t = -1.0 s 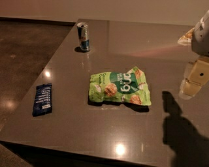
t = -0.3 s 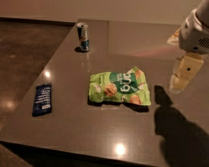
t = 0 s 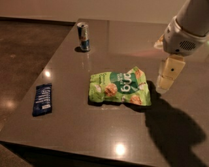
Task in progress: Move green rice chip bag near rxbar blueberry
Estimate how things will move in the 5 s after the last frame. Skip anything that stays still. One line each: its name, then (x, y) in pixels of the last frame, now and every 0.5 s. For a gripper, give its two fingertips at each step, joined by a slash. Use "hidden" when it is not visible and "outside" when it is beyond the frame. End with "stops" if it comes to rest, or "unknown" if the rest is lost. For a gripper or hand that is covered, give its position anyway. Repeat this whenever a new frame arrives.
green rice chip bag: (120, 87) (120, 87) (120, 87) (120, 87) (119, 89) (118, 89) (114, 89) (100, 92) (88, 94) (80, 98) (76, 101)
robot gripper: (161, 91)/(155, 46) (149, 98)/(141, 56) (139, 105)/(131, 65) (133, 105)/(126, 69) (127, 99)/(123, 79) (124, 93)/(123, 83) (120, 90)/(118, 81) (106, 90)/(105, 81) (94, 91)/(93, 82) (86, 95)/(85, 85) (82, 98)/(81, 88)

